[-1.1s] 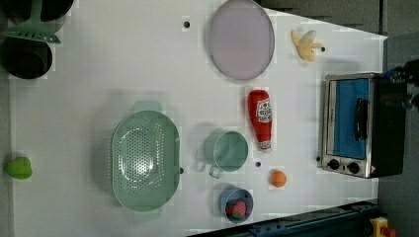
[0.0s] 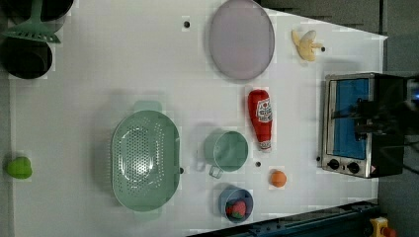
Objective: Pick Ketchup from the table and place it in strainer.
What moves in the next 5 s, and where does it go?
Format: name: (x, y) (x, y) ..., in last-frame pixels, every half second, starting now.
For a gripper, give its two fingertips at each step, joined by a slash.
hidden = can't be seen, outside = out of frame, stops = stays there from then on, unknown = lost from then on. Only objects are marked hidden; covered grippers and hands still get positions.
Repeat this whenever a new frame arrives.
red ketchup bottle: (261, 118) (261, 118) (261, 118) (261, 118) (259, 117) (281, 113) (302, 109) (291, 116) (228, 144) (182, 151) (153, 158)
robot gripper: (331, 115)/(340, 117) (300, 119)/(311, 120) (273, 123)/(285, 124) (256, 129)/(268, 129) (250, 128)/(263, 128) (272, 125)/(284, 126) (292, 123)/(304, 124) (278, 132)/(291, 134) (214, 163)/(229, 163) (167, 164)/(182, 165) (149, 167)/(163, 167)

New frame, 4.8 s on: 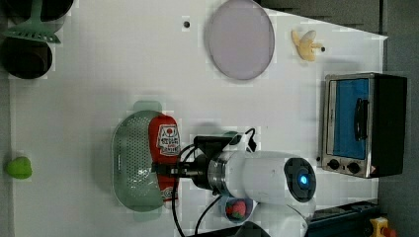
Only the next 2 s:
red ketchup bottle: (166, 156) (136, 161) (143, 157) stops
robot gripper: (152, 168)/(167, 168) (146, 164)/(160, 164) (190, 144)/(203, 146) (284, 133)/(293, 134) (362, 123)/(369, 124)

